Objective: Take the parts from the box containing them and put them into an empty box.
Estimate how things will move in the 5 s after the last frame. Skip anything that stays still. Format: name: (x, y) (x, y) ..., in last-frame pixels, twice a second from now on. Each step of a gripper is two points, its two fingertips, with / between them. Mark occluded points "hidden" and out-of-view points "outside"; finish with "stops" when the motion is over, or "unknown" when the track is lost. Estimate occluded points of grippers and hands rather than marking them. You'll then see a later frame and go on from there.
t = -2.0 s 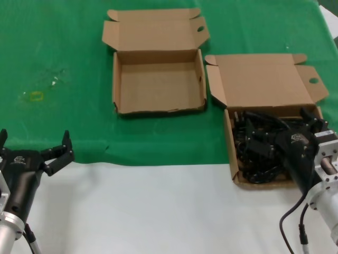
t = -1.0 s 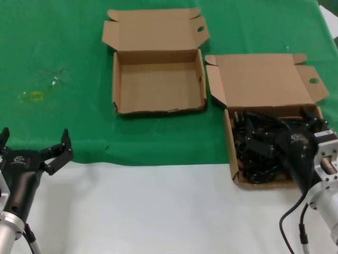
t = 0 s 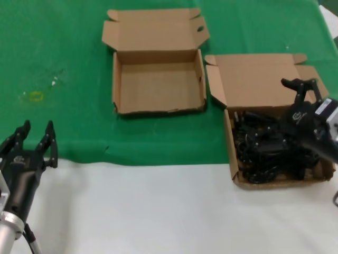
robot's left gripper: (23, 127)/(48, 127) (31, 126)/(41, 126) (34, 125)/(38, 125) stops
robot's right gripper: (245, 125)/(283, 83) (264, 150)/(270, 95) (283, 160)/(262, 111) (280, 162)/(255, 116) (286, 171)/(264, 130) (284, 168)/(269, 140) (279, 163)/(272, 152) (274, 156)/(271, 151) (276, 142)/(274, 137) (276, 149)/(272, 141) (277, 159)/(269, 143)

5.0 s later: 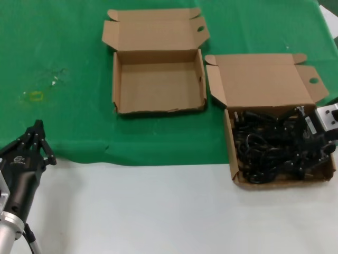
bundled black power cord: (280, 150) (280, 150) (280, 151) (280, 147) (276, 127) (250, 104) (206, 87) (177, 70) (169, 59) (161, 64) (159, 64)
robot's right gripper: (277, 159)/(269, 143) (275, 165)/(263, 140) (271, 164)/(262, 145) (267, 155)/(263, 148) (267, 133)/(264, 128) (235, 110)/(232, 105) (188, 94)/(186, 88) (163, 76)/(161, 71) (154, 65)/(152, 60) (145, 71)/(144, 66) (143, 71)/(141, 66)

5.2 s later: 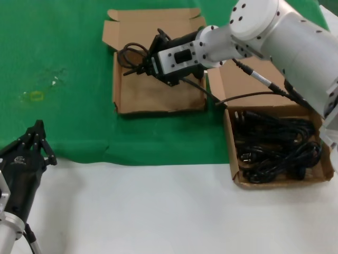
bundled black power cord: (159, 64) (161, 81) (162, 90) stops
robot's left gripper: (34, 125)/(38, 125) (34, 125)/(38, 125) (34, 125)/(38, 125) (34, 126)/(39, 125) (31, 126)/(41, 126) (19, 128)/(52, 128) (9, 132)/(59, 130) (3, 134)/(63, 133) stops
robot's right gripper: (143, 71)/(142, 66) (146, 70)/(144, 63) (148, 75)/(141, 55) (152, 82)/(140, 47) (143, 100)/(133, 54) (121, 124)/(127, 74) (124, 127)/(149, 83) (158, 123)/(196, 91) (214, 122)/(261, 104) (250, 123)/(302, 111) (250, 123)/(302, 111)

